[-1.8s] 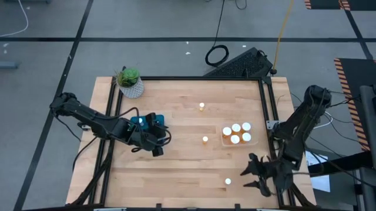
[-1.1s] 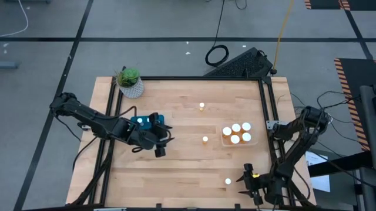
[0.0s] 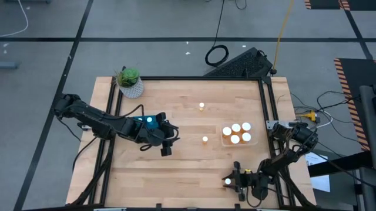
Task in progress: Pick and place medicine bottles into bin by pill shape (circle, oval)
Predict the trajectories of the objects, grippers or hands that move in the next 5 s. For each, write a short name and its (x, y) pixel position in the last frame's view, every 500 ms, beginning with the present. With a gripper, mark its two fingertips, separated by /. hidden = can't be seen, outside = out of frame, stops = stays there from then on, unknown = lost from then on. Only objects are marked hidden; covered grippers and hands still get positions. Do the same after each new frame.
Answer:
small white-capped amber bottle: (228, 182) (227, 182) (213, 168) (207, 151) (207, 152) (207, 152) (207, 152) (207, 152) (206, 151) (185, 141) (167, 133)
robot's left gripper: (179, 128)/(181, 137) (185, 131)/(186, 141) (193, 142)/(193, 153) (198, 142)/(197, 157) (208, 145)/(208, 157) (208, 145)/(208, 154) (210, 145)/(210, 153) (209, 147)/(209, 153) (209, 148)/(209, 153) (195, 136)/(195, 142) (169, 124)/(170, 129)
robot's right gripper: (223, 185)/(223, 179) (222, 185)/(222, 180) (210, 174)/(210, 170) (204, 156)/(204, 152) (203, 156)/(203, 152) (203, 155)/(203, 151) (202, 155)/(202, 151) (202, 155)/(202, 151) (202, 156)/(202, 149) (207, 159)/(207, 145) (212, 164)/(210, 150)

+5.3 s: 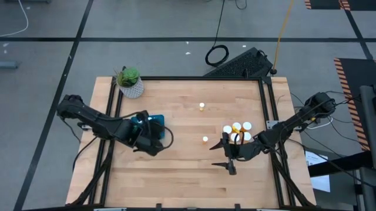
small white-capped amber bottle: (157, 129) (158, 124) (159, 120) stops
robot's left gripper: (161, 124)/(163, 129) (155, 120)/(158, 124) (160, 116)/(163, 120) (159, 117)/(162, 120) (160, 117)/(163, 121) (160, 117)/(162, 121) (160, 116)/(163, 122) (160, 116)/(164, 122) (164, 117)/(166, 123) stops
robot's right gripper: (212, 164)/(210, 150) (211, 163)/(209, 149) (211, 163)/(209, 149) (211, 163)/(209, 149) (211, 163)/(209, 149) (211, 163)/(209, 149) (211, 163)/(209, 149) (212, 163)/(210, 149) (208, 150)/(209, 137) (206, 119)/(207, 108) (205, 109)/(205, 99)

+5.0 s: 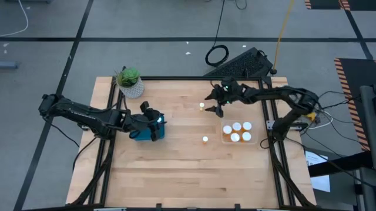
small white-capped vial with yellow pills: (201, 107) (201, 107) (201, 107) (201, 107) (201, 108) (200, 108) (197, 114) (195, 122) stops
robot's left gripper: (164, 115)/(167, 122) (165, 118)/(167, 125) (166, 118)/(168, 125) (166, 121)/(168, 129) (166, 121)/(168, 129) (167, 121)/(169, 128) (172, 118)/(174, 128) (187, 114)/(189, 126) (192, 117)/(193, 128) (195, 117)/(196, 126) (197, 118)/(197, 126)
robot's right gripper: (205, 109)/(205, 99) (205, 113)/(206, 104) (201, 114)/(204, 105) (201, 113)/(204, 105) (199, 112)/(201, 108) (198, 112)/(199, 109) (194, 117)/(195, 113) (192, 125)/(192, 121) stops

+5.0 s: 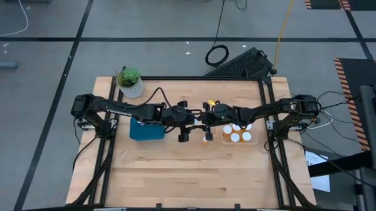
small white-capped vial with yellow pills: (195, 123) (195, 123) (190, 122) (190, 123) (186, 121) (185, 120) (185, 121) (184, 124) (182, 130) (178, 121) (177, 120)
robot's left gripper: (197, 118)/(197, 126) (196, 119)/(196, 124) (192, 117)/(192, 123) (192, 118)/(193, 124) (184, 116)/(186, 122) (184, 116)/(185, 122) (185, 117)/(186, 122) (185, 118)/(186, 124) (174, 115)/(176, 128) (174, 118)/(176, 130) (169, 109)/(172, 119)
robot's right gripper: (192, 125)/(191, 121) (192, 125)/(191, 121) (191, 128)/(190, 117) (187, 130)/(187, 119) (186, 123)/(186, 116) (186, 122)/(186, 118) (186, 125)/(186, 117) (186, 123)/(186, 119) (187, 124)/(187, 120) (190, 122)/(190, 119) (181, 120)/(179, 114)

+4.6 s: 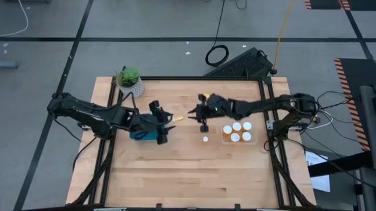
small white-capped vial with yellow pills: (177, 120) (177, 120) (178, 120) (181, 121) (188, 122) (196, 124) (200, 127) stops
robot's left gripper: (173, 115)/(176, 126) (168, 109)/(171, 118) (169, 109)/(172, 118) (171, 109)/(174, 118) (172, 112)/(175, 121) (178, 119)/(180, 130) (180, 127)/(181, 139) (190, 121)/(192, 135) (192, 124)/(193, 139) (193, 121)/(194, 137) (198, 123)/(199, 137)
robot's right gripper: (188, 117)/(188, 113) (180, 122)/(178, 116) (180, 121)/(179, 115) (181, 120)/(180, 116) (186, 121)/(186, 117) (198, 126)/(198, 122) (203, 129)/(203, 126) stops

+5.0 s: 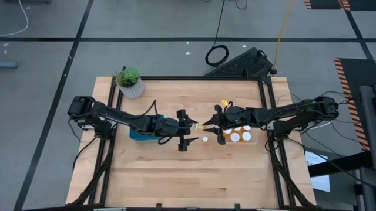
small white-capped vial with yellow pills: (200, 127) (200, 127) (200, 127) (198, 129) (183, 134) (169, 138) hidden hidden hidden hidden hidden
robot's left gripper: (198, 123)/(199, 137) (198, 124)/(199, 131) (198, 125)/(199, 130) (198, 126)/(198, 132) (185, 129)/(186, 134) (160, 134)/(161, 140) (143, 129)/(144, 134) (139, 124)/(141, 129) (143, 126)/(144, 130) stops
robot's right gripper: (203, 129)/(203, 125) (203, 129)/(203, 125) (203, 129)/(203, 125) (203, 131)/(202, 125) (206, 134)/(206, 119) stops

